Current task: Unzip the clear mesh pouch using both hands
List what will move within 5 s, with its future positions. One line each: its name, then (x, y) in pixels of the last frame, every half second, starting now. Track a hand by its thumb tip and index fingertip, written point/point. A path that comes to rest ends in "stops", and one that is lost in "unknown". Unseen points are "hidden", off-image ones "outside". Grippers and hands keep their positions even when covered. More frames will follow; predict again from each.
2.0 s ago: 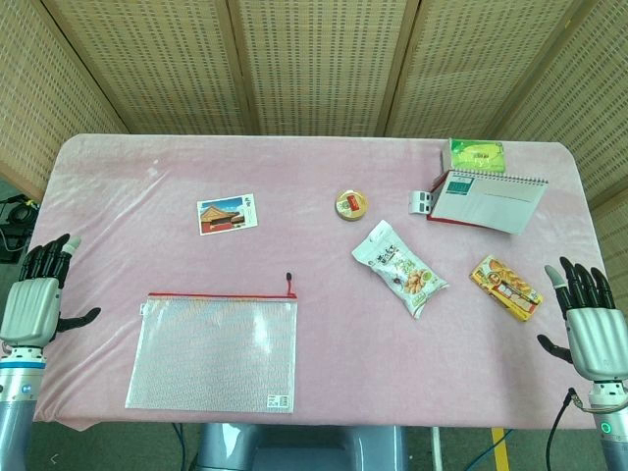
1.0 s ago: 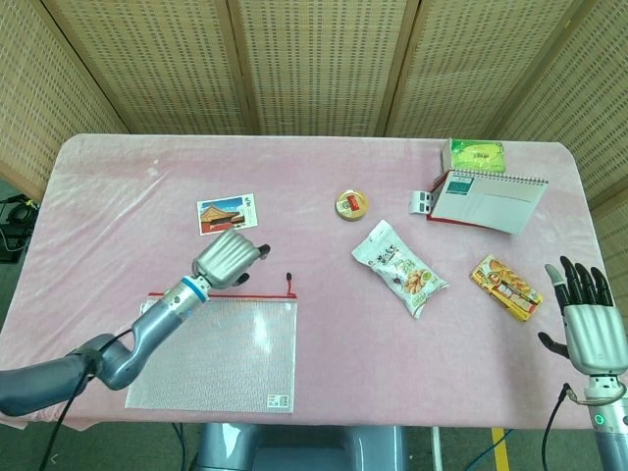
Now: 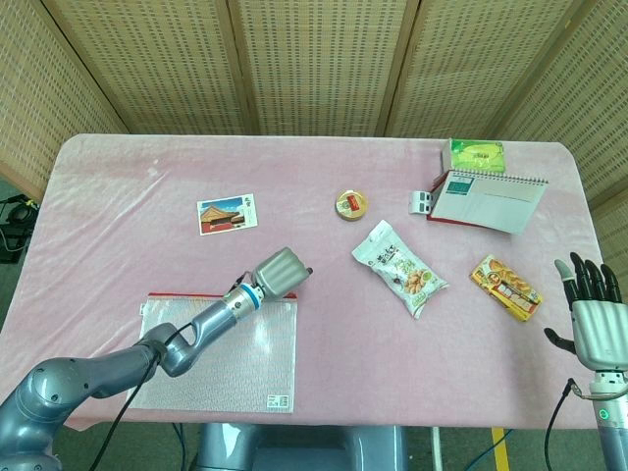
clear mesh pouch with red zipper: (217, 352) (217, 352) (217, 352) (217, 352) (217, 352) (218, 347) (227, 336) (234, 331) (247, 327) (252, 325) (257, 324)
left robot hand: (294, 282)/(309, 273) (298, 286)/(312, 279) (299, 286)/(313, 280) (297, 282)/(308, 278) (297, 281)/(308, 277) (293, 271)/(304, 263) (292, 256)/(303, 247) (299, 250)/(310, 242) (314, 252)/(324, 243) (319, 251)/(329, 243) (322, 251)/(332, 243)
right robot hand: (546, 330)/(556, 261) (548, 329)/(560, 259) (548, 329)/(561, 259) (548, 329)/(560, 259) (547, 329)/(559, 259) (520, 330)/(527, 260) (445, 331)/(439, 266) (373, 327)/(363, 276) (340, 311)/(335, 273) (321, 297)/(322, 271) (309, 287)/(317, 270)

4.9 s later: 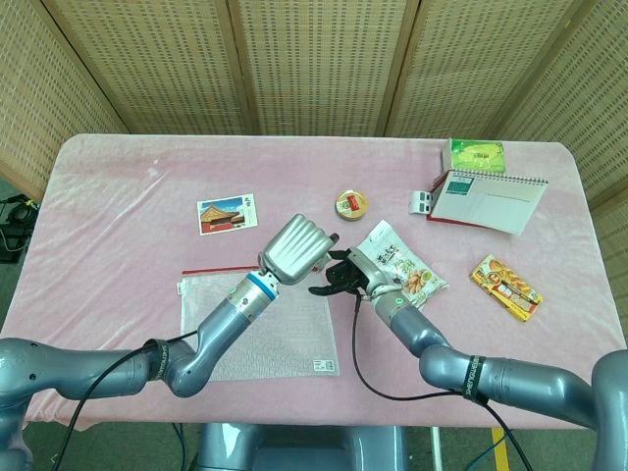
clear mesh pouch with red zipper: (256, 324) (259, 322) (262, 320) (272, 315) (282, 305) (302, 280) (311, 271) (313, 268) (315, 266) (319, 272) (320, 274)
left robot hand: (322, 251)/(332, 243) (322, 251)/(332, 243) (315, 251)/(326, 243) (296, 246)/(305, 239) (279, 240)/(288, 232) (249, 227)/(257, 218) (219, 218)/(226, 208) (200, 214)/(206, 203) (192, 213)/(198, 201) (184, 225)/(195, 168) (130, 268)/(124, 199)
right robot hand: (309, 289)/(317, 270) (311, 279)/(318, 270) (314, 277)/(321, 272) (320, 271)/(327, 267) (323, 262)/(332, 257) (351, 240)/(361, 236) (371, 232)/(380, 227) (376, 230)/(385, 224) (380, 229)/(389, 221) (388, 250)/(404, 199) (470, 284)/(478, 216)

